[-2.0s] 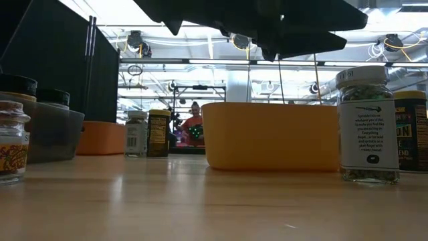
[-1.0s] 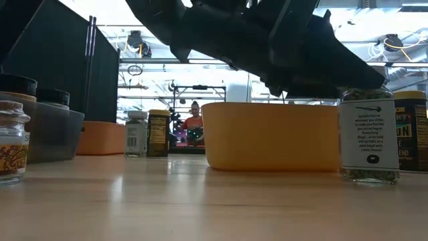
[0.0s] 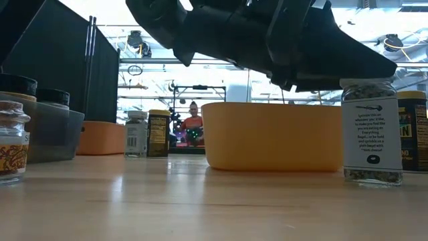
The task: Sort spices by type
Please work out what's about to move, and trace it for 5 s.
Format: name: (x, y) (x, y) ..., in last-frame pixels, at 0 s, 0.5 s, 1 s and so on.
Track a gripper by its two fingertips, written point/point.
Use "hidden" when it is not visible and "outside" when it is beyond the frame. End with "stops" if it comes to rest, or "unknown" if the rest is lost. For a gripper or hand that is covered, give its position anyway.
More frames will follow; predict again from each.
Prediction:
glass spice jar with white lid and white label: (370, 125) (373, 125) (370, 104) (314, 34) (192, 44) (145, 68) (116, 96) (112, 114) (111, 125) (112, 128) (112, 129)
robot's left gripper: (372, 81)/(398, 68) (375, 80)/(395, 71) (386, 50)/(408, 36) outside (193, 17)/(203, 16) (126, 58)/(139, 60) (106, 87)/(119, 88) (109, 100)/(123, 102) (107, 110)/(120, 113) stops

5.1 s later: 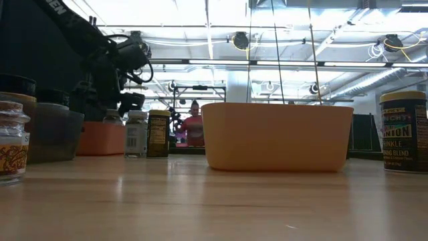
glass spice jar with white lid and white label: (112, 129) (110, 131) (107, 133) hidden hidden hidden hidden hidden hidden hidden (114, 102)
robot's left gripper: (106, 113)/(122, 116) (106, 114)/(122, 117) (105, 105)/(122, 110) (111, 98)/(128, 99) (96, 102)/(113, 103) (89, 118)/(105, 122) (91, 128)/(106, 130) (88, 136)/(103, 140) (92, 143)/(105, 146) (93, 142)/(103, 144) (108, 107)/(117, 109)
robot's right gripper: outside outside outside outside outside (315, 1)/(320, 6) stops

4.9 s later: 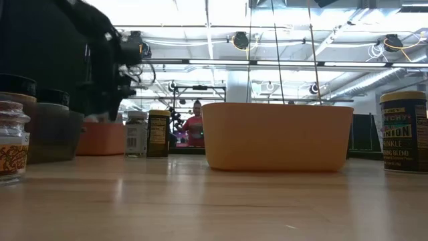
glass spice jar with white lid and white label: (103, 122) (158, 22) hidden hidden hidden hidden hidden hidden (230, 18) (231, 30) (233, 42)
robot's left gripper: (101, 117)/(111, 120) (157, 21)/(161, 13) outside outside outside outside outside outside (188, 13)/(190, 4) (213, 3)/outside (219, 31)/(217, 26)
robot's right gripper: (315, 1)/(320, 6) (305, 3)/(313, 4) outside outside outside outside outside outside/(215, 1) (256, 42)/(258, 47) (273, 60)/(274, 63) (266, 66)/(266, 65)

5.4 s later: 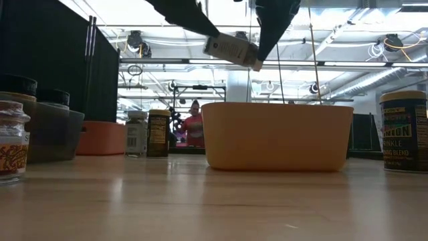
glass spice jar with white lid and white label: (234, 52) (234, 52) (234, 53) (233, 55) (238, 36) (246, 3) hidden hidden hidden hidden (260, 5)
robot's left gripper: (220, 37)/(219, 36) (229, 44)/(228, 45) (226, 48)/(223, 49) (227, 46)/(224, 47) (231, 43)/(229, 42) outside outside outside outside outside outside
robot's right gripper: (261, 60)/(262, 60) (261, 60)/(261, 60) (261, 60)/(261, 60) (261, 60)/(260, 60) (277, 35)/(276, 36) outside outside outside outside outside outside/(255, 0)

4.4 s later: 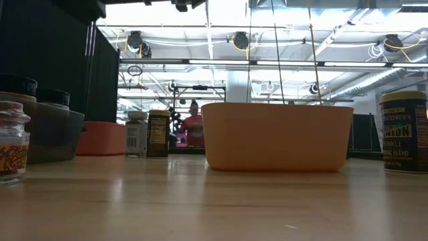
glass spice jar with white lid and white label: hidden (260, 5) (259, 3) (259, 3) (250, 4) (204, 27) (142, 65) (116, 94) (107, 103) (108, 112) (110, 122)
robot's left gripper: outside outside outside outside outside (202, 11)/(212, 8) (139, 58)/(151, 59) (113, 86)/(128, 87) (101, 90)/(117, 92) (107, 103)/(123, 105) (106, 114)/(122, 116)
robot's right gripper: outside outside/(255, 1) outside outside outside outside (260, 30)/(275, 31) stops

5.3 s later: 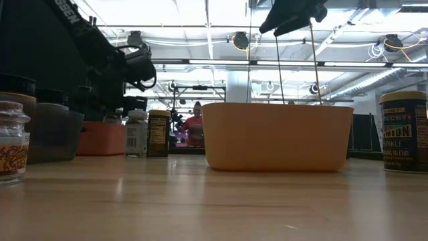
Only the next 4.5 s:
robot's left gripper: (106, 114)/(122, 117) (106, 114)/(122, 117) (106, 114)/(122, 117) (106, 114)/(122, 117) (106, 114)/(123, 117) (105, 114)/(125, 118) (108, 100)/(126, 106) (114, 107)/(123, 107) (109, 116)/(109, 116) (107, 118)/(107, 118)

